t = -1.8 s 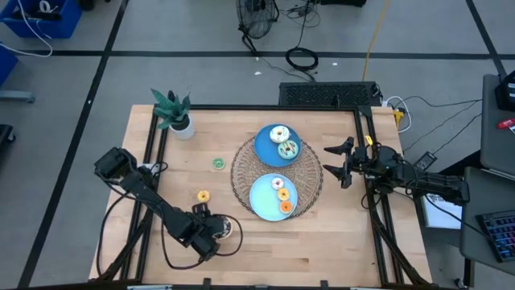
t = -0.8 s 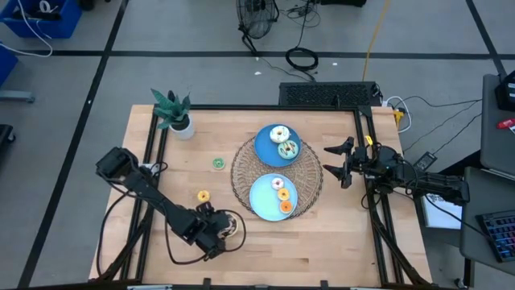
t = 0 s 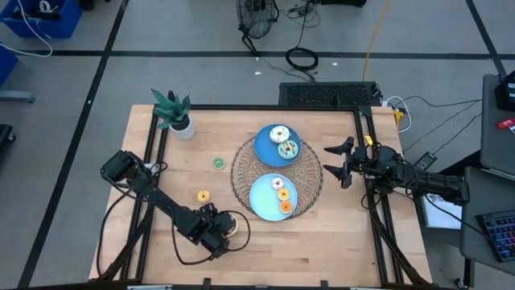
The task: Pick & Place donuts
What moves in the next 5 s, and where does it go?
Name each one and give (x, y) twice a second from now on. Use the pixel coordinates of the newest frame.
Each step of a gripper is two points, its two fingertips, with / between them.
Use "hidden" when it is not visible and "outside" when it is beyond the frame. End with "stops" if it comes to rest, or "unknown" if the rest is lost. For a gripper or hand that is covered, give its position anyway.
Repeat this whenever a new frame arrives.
large chocolate-striped donut: (228, 226) (229, 226) (230, 226) (231, 226) (231, 226) (232, 224) (231, 218) (232, 203) (226, 209) (225, 212) hidden
robot's left gripper: (222, 221)/(228, 238) (222, 221)/(229, 238) (222, 221)/(229, 238) (222, 221)/(229, 237) (224, 224)/(228, 233) (226, 224)/(229, 231) (227, 217)/(230, 224) (228, 198)/(231, 205) (223, 203)/(226, 209) (222, 216)/(225, 221) (221, 214)/(226, 228)

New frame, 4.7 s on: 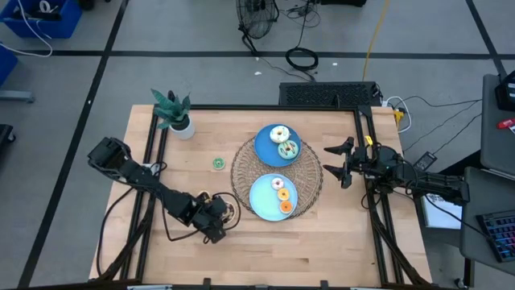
large chocolate-striped donut: (225, 212) hidden hidden hidden (197, 240) (197, 240) hidden hidden hidden hidden (200, 241)
robot's left gripper: (222, 215)/(225, 223) (212, 209)/(220, 223) (214, 211)/(221, 224) (227, 224)/(232, 238) (204, 225)/(209, 237) (201, 241)/(205, 253) (201, 245)/(204, 255) (201, 246)/(203, 254) stops

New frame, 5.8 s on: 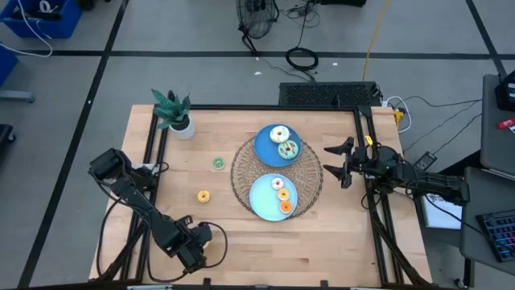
large chocolate-striped donut: (200, 241) hidden hidden hidden (262, 143) (264, 141) hidden (266, 149) stops
robot's left gripper: (198, 241)/(200, 247) (207, 238)/(207, 238) (219, 221)/(219, 221) (233, 185)/(233, 186) (253, 153)/(253, 155) (262, 142)/(262, 144) (267, 148)/(267, 150) (266, 152)/(266, 157) (262, 133)/(262, 146) (220, 147)/(223, 161) (208, 159)/(209, 173)

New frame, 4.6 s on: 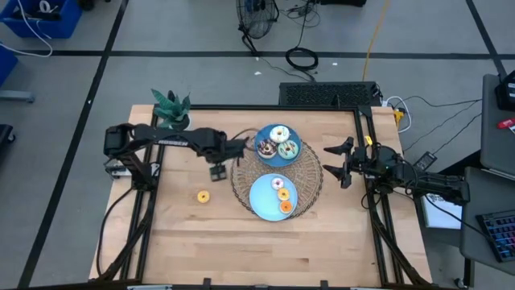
robot's left gripper: (215, 152)/(218, 165) (208, 158)/(209, 172) (216, 156)/(216, 169) stops

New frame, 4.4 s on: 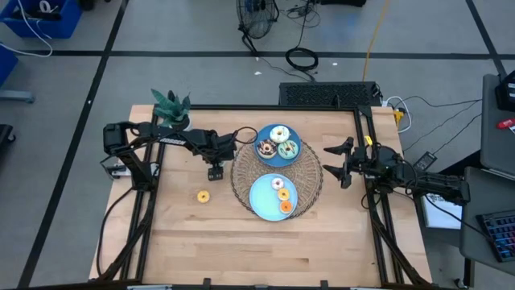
small green donut: hidden hidden hidden (238, 168) hidden hidden hidden (266, 189) stops
robot's left gripper: (218, 157)/(220, 170) (218, 157)/(220, 169) (222, 163)/(222, 168) (242, 169)/(242, 174) (262, 180)/(261, 185) (266, 183)/(266, 187) (266, 181)/(265, 193) (254, 173)/(252, 189) (214, 183)/(215, 198) (194, 184)/(198, 199) (196, 189)/(199, 202)

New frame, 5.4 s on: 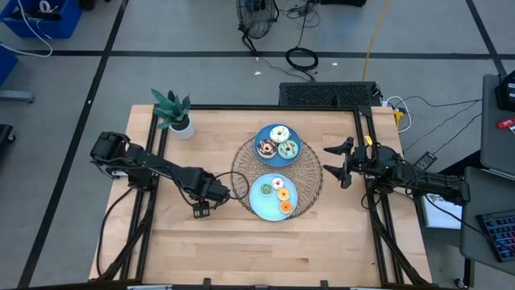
robot's left gripper: (199, 189)/(201, 202) (200, 191)/(202, 204) (202, 189)/(204, 203) (202, 188)/(205, 202) (201, 189)/(204, 202) (205, 194)/(206, 203) (231, 201)/(231, 208) (262, 195)/(261, 202) (265, 199)/(264, 207) (264, 193)/(262, 209) (242, 171)/(237, 191)

